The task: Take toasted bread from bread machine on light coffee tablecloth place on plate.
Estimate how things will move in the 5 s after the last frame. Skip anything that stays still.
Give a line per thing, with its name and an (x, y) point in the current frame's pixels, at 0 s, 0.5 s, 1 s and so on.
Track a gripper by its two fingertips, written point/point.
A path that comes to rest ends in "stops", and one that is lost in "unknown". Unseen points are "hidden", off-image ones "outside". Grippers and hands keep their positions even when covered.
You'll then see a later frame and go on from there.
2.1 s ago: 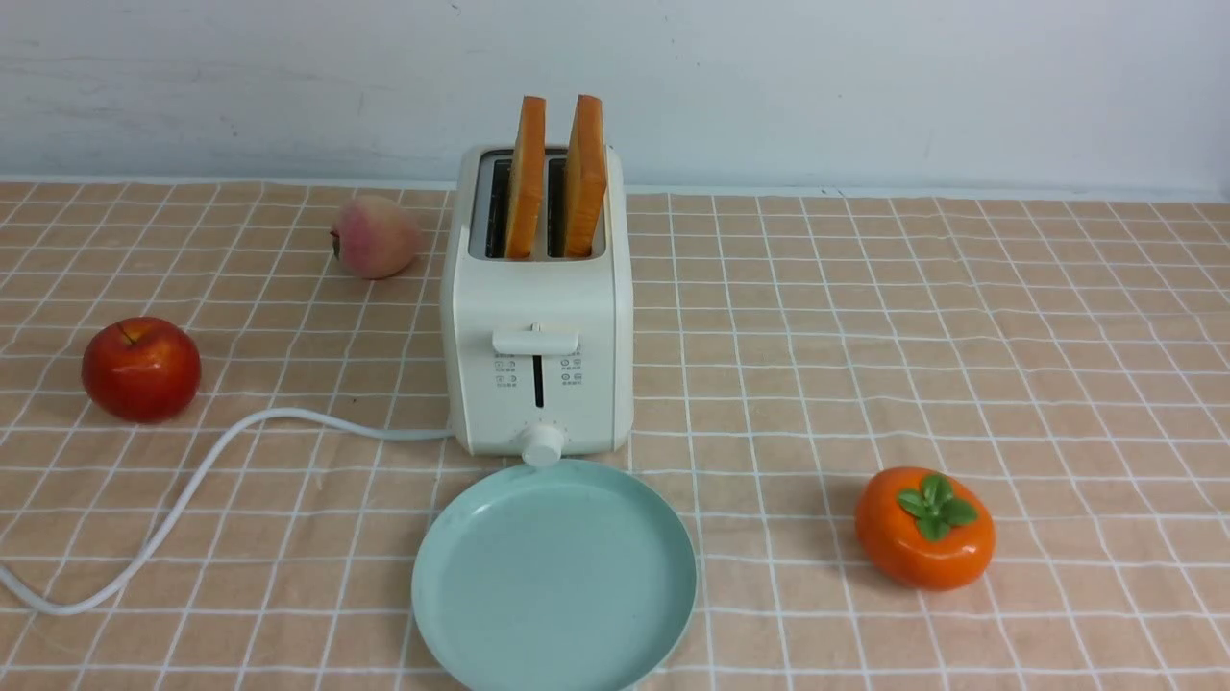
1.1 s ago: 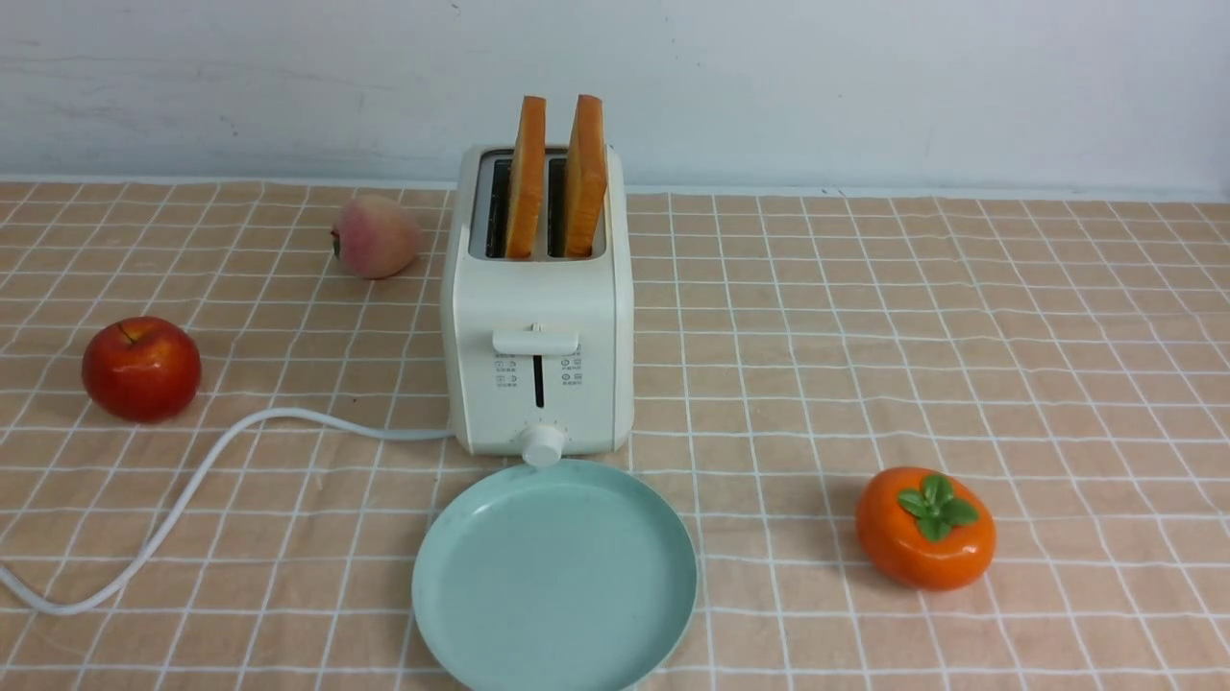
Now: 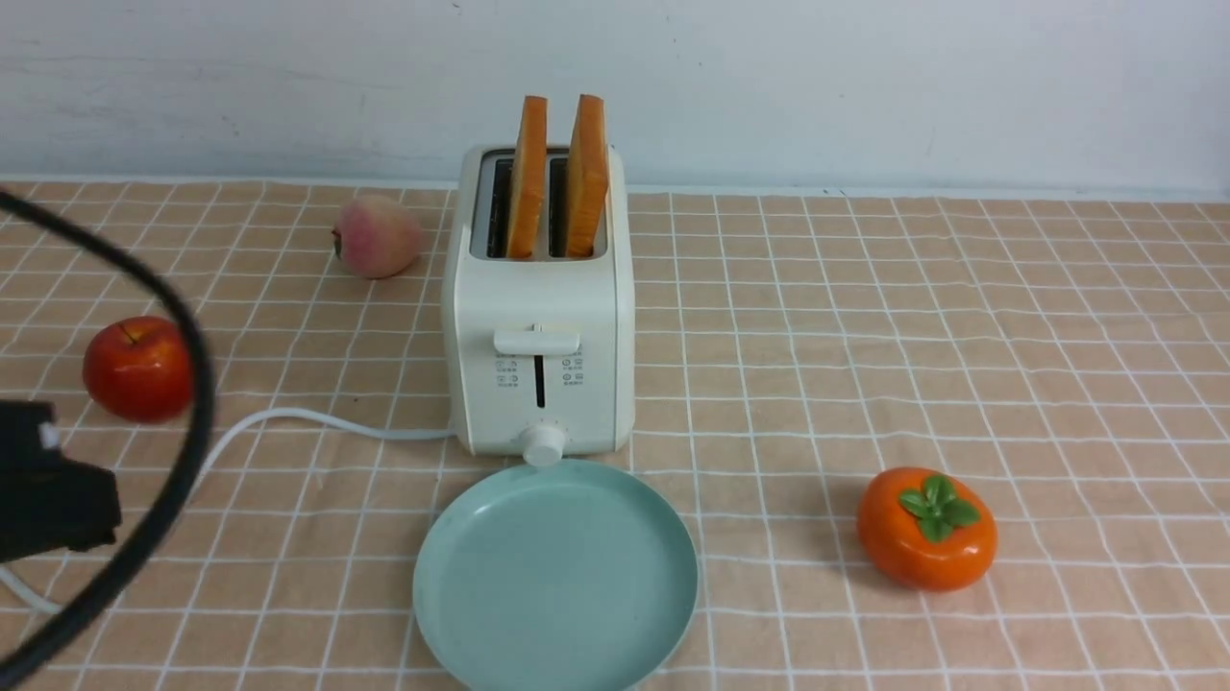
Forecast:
toasted bread slice: (527, 186) (527, 186) (527, 186) (495, 155) (419, 182) (454, 390) (561, 548) (538, 580) (550, 582) stops
robot's left gripper: (82, 495)/(82, 495) (379, 240)/(379, 240) (522, 163)/(586, 168) (505, 191)/(521, 193) outside (477, 462)/(495, 456) (537, 537)/(559, 531) (399, 569)/(434, 570) (153, 442)/(153, 442) outside outside
robot's right gripper: outside (1101, 551)/(1103, 551) (1099, 524)/(1104, 525) (1098, 519)/(1106, 521) (1096, 519)/(1107, 522) (1095, 515)/(1110, 519) (1095, 508)/(1112, 512) (1114, 365)/(1132, 368) (808, 136)/(827, 137) (592, 130)/(659, 134) (598, 139)/(600, 139)

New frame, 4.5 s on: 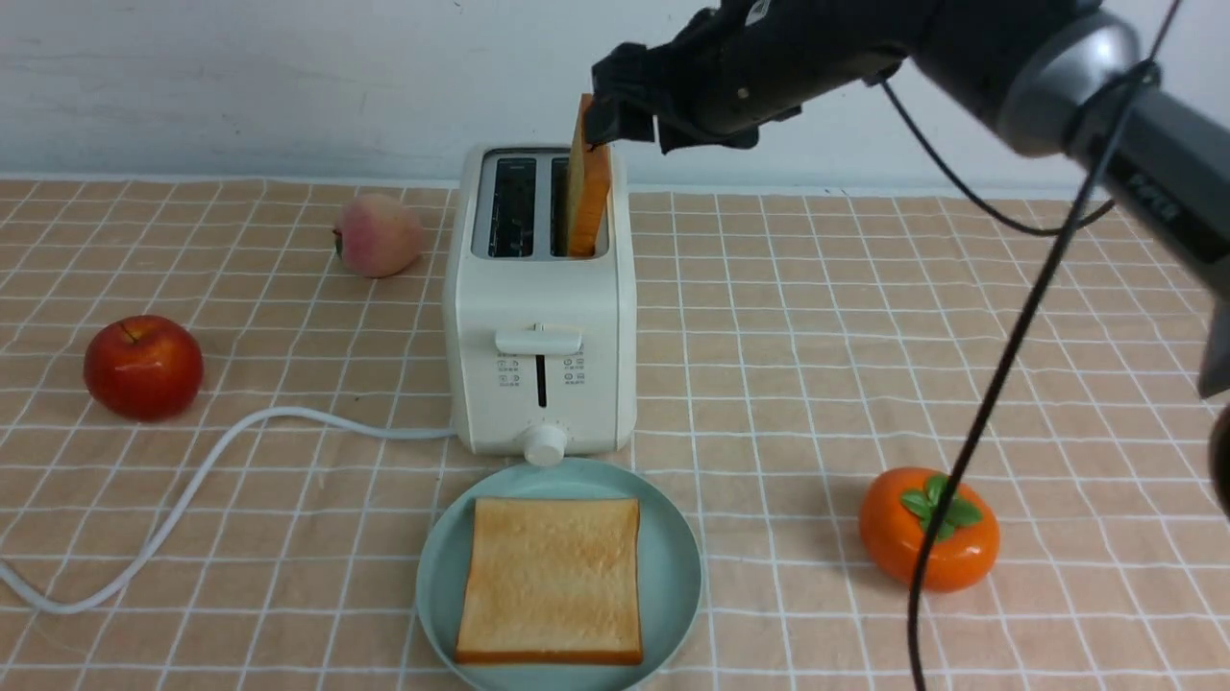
toasted bread slice: (586, 184) (586, 184) (586, 184) (653, 43) (657, 243) (580, 525) (560, 579) stops
robot's right gripper: (592, 130)/(659, 134) (598, 139)/(600, 139) (568, 132)/(637, 138) (626, 92)/(643, 91) outside (607, 509)/(620, 509) (602, 482)/(647, 485) (946, 152)/(954, 152) outside outside outside

